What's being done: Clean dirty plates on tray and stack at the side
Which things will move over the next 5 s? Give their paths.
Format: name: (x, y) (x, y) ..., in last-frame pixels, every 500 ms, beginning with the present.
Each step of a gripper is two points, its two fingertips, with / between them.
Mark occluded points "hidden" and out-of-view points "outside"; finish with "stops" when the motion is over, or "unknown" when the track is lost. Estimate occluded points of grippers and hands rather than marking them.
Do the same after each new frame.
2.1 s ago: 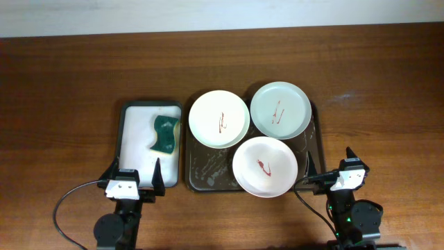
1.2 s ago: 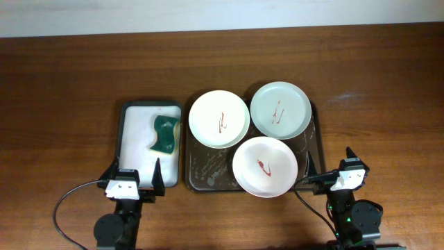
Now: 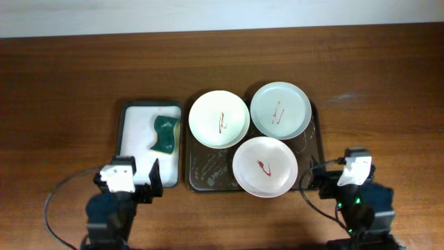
green and yellow sponge: (165, 134) (165, 134) (165, 134) (165, 135) (166, 137) (164, 140) (162, 144) (161, 146) (161, 146) (176, 137) (219, 135)
robot's left gripper: (120, 161)/(157, 161) (118, 149)/(155, 148) (129, 124)/(163, 123) (152, 133)/(175, 133) (163, 136)/(172, 136) (166, 140)/(166, 140) (160, 146)/(160, 146) (160, 147)/(160, 147) (160, 147)/(160, 147) (171, 142)/(171, 142) (221, 131)/(221, 131)
robot's right gripper: (311, 157)/(348, 155) (306, 150)/(343, 147) (293, 148)/(325, 145) (292, 147)/(325, 144) (292, 147)/(325, 144) (292, 151)/(322, 150) (292, 163)/(304, 163) (293, 167)/(294, 167) (289, 166)/(289, 166) stops

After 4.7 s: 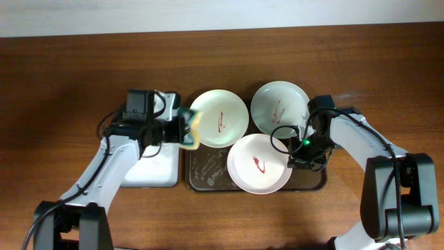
green and yellow sponge: (189, 128) (238, 140) (253, 154) (263, 164) (253, 159) (254, 151) (262, 171) (246, 162) (207, 153) (170, 143) (161, 147)
robot's left gripper: (189, 129)/(189, 129) (237, 138)/(237, 138) (256, 153)/(256, 153) (264, 155)/(264, 155) (249, 154)/(249, 154) (253, 148)/(253, 148) (261, 164)/(261, 164) (243, 156)/(243, 156) (206, 148)/(206, 148) (161, 140)/(161, 140) (162, 144)/(166, 144)

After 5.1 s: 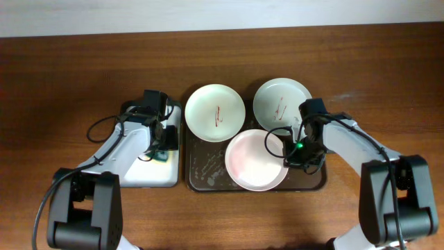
pale pink plate: (257, 160) (258, 147) (259, 135) (259, 123) (280, 117) (300, 111) (302, 112) (299, 115) (284, 119) (262, 125) (287, 118)
robot's left gripper: (153, 145)/(175, 143) (150, 140)/(178, 138) (165, 134)/(165, 134) (152, 138)/(177, 137) (160, 156)/(172, 155) (156, 156)/(176, 155) (153, 156)/(179, 154) stops
robot's right gripper: (286, 166)/(286, 166) (306, 141)/(306, 141) (297, 129)/(297, 129) (295, 119)/(295, 119) (294, 118)/(294, 118) (321, 118)/(322, 118) (383, 136)/(383, 136) (348, 120)/(348, 120) (318, 117)/(318, 117) (295, 117)/(295, 117) (308, 115)/(308, 115)

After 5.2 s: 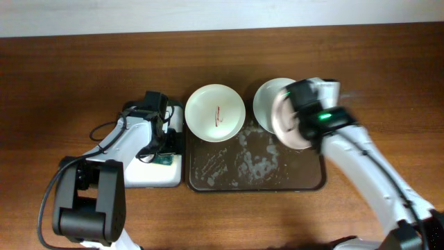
pale pink plate: (296, 116) (348, 125) (355, 129) stops
cream plate: (215, 113) (215, 113) (215, 113) (215, 113) (215, 113) (215, 113) (215, 113) (222, 132) (228, 149) (229, 151) (226, 144)
robot's right gripper: (330, 118)/(330, 118) (389, 141)/(389, 141) (366, 125)/(375, 134) (266, 108)/(280, 106) (242, 88)/(259, 82) (235, 106)/(246, 102) (237, 109)/(244, 107) (247, 123)/(247, 123) (254, 150)/(265, 149) (253, 138)/(256, 138) (255, 144)/(255, 144)

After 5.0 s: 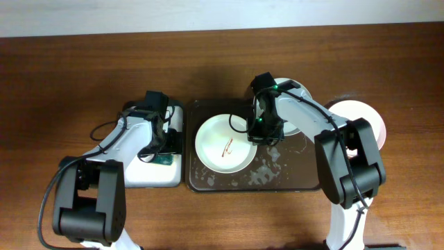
green and yellow sponge: (162, 153) (164, 151) (162, 140) (153, 130) (154, 127) (157, 127) (160, 131) (167, 139) (182, 144) (209, 143) (228, 143)
robot's left gripper: (154, 153)/(179, 150) (162, 147)/(173, 146) (164, 141)/(164, 141) (153, 122)/(153, 122) (144, 119)/(144, 119) (147, 119)/(147, 119) (147, 119)/(147, 119) (165, 130)/(165, 130) (173, 137)/(173, 137) (207, 127)/(207, 127) (235, 137)/(235, 137)

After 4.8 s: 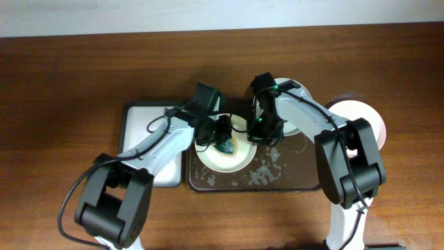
green and yellow sponge: (225, 142) (232, 145) (214, 137) (211, 133) (223, 147) (212, 144) (187, 135) (169, 137) (161, 146) stops
cream plate: (226, 143) (226, 143) (226, 143) (226, 143) (226, 143) (226, 143) (229, 140) (232, 133) (232, 123) (233, 115) (272, 102)
robot's left gripper: (229, 135)/(229, 135) (234, 141)/(234, 141) (211, 138)/(211, 138) (204, 121)/(204, 121) (227, 144)/(227, 144) (212, 135)/(212, 135) (187, 126)/(187, 126) (164, 130)/(164, 130) (162, 146)/(162, 146) (162, 145)/(162, 145) (150, 141)/(174, 138)
robot's right gripper: (255, 145)/(255, 145) (255, 145)/(255, 145) (255, 145)/(255, 145) (255, 145)/(255, 145) (255, 145)/(255, 145) (254, 146)/(255, 146) (255, 145)/(255, 145) (279, 120)/(279, 120) (267, 113)/(267, 113) (261, 107)/(261, 107) (298, 101)/(298, 101)

